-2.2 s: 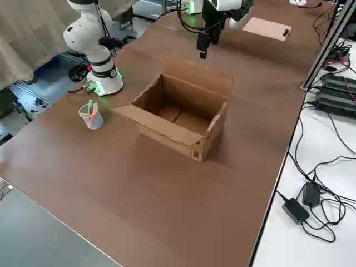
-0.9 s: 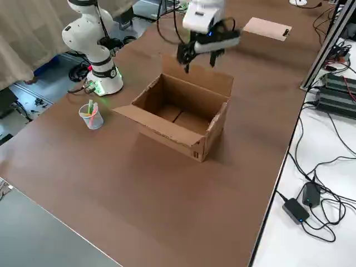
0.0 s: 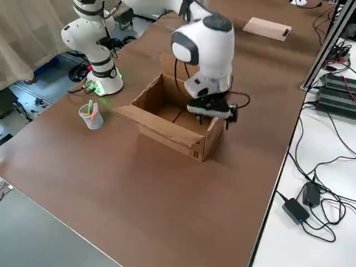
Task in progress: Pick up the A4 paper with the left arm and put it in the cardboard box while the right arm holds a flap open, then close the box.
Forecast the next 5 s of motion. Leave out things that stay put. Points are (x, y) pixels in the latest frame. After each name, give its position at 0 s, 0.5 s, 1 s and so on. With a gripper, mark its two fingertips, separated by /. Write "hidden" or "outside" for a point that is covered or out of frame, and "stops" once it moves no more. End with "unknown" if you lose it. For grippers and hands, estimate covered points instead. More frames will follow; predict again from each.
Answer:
brown cardboard box: (179, 109) (179, 109) (179, 109) (179, 109) (179, 108) (176, 103) (173, 98) (190, 75) (207, 51) (226, 44) (231, 46)
robot's left gripper: (291, 0)/outside (292, 14)/(281, 10) (292, 25)/(280, 22) (293, 29)/(281, 26) (292, 30)/(282, 27) (293, 30)/(283, 28) (292, 32)/(283, 30) (292, 33)/(283, 30) (290, 33)/(285, 31) (290, 33)/(286, 32) (293, 30)/(289, 29)
robot's right gripper: (203, 122)/(226, 126) (197, 132)/(218, 137) (198, 131)/(219, 138) (198, 131)/(219, 138) (205, 136)/(211, 138) (208, 137)/(209, 137) (211, 116)/(212, 117) (225, 81)/(226, 81) (237, 59)/(237, 59) (251, 45)/(252, 45) (254, 53)/(255, 53)

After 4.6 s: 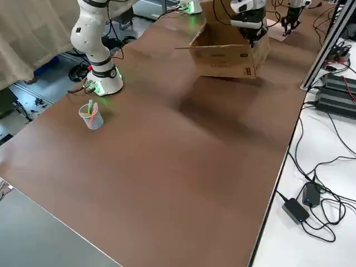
brown cardboard box: (229, 43) (232, 47) (233, 50) (234, 52) stops
white A4 paper: (267, 29) (268, 23) (269, 19) hidden hidden hidden hidden hidden hidden hidden hidden
robot's left gripper: (290, 33)/(286, 32) (294, 27)/(290, 26) (299, 9)/(295, 8) outside outside outside outside outside outside outside outside
robot's right gripper: (251, 46)/(252, 46) (255, 56)/(255, 56) (256, 65)/(256, 65) (256, 66)/(256, 66) (249, 66)/(261, 67) (245, 55)/(263, 56) (239, 34)/(258, 36) (225, 39)/(246, 39) (205, 55)/(222, 46) (203, 61)/(214, 49) (203, 62)/(213, 49)

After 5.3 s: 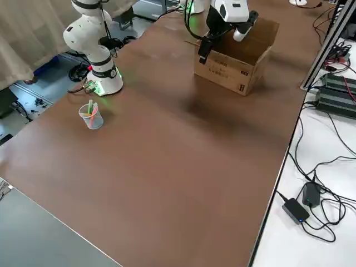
white A4 paper: hidden hidden (258, 4) (255, 11) (251, 21) (248, 30) (249, 31) (250, 31) hidden hidden hidden
robot's left gripper: outside outside outside (271, 8)/(264, 9) (262, 21)/(256, 22) (260, 26)/(255, 27) (260, 27)/(255, 28) (265, 27)/(259, 28) (262, 32)/(259, 32) (272, 17)/(257, 19) outside

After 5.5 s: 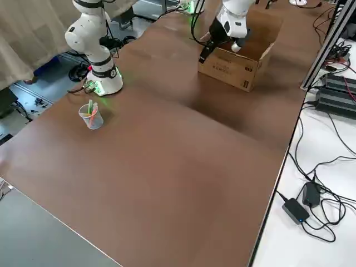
robot's left gripper: (267, 8)/(257, 4) (253, 19)/(252, 18) (255, 25)/(253, 25) (252, 38)/(250, 38) (252, 39)/(250, 39) (251, 42)/(249, 41) (266, 25)/(258, 24) (280, 6)/(266, 4) outside outside outside
robot's right gripper: (201, 62)/(206, 55) (203, 59)/(203, 58) (211, 53)/(211, 52) (216, 49)/(216, 49) (221, 38)/(222, 38) (228, 33)/(228, 33) (229, 45)/(229, 45) stops

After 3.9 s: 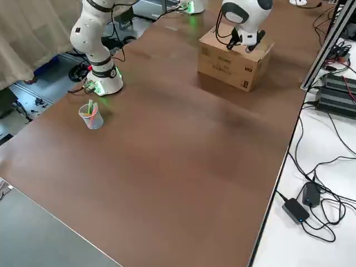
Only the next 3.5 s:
robot's right gripper: (229, 47)/(229, 47) (229, 48)/(229, 48) (230, 47)/(230, 47) (232, 38)/(232, 38) (226, 33)/(228, 31) (212, 47)/(220, 39) (196, 44)/(210, 30) (195, 44)/(209, 30)

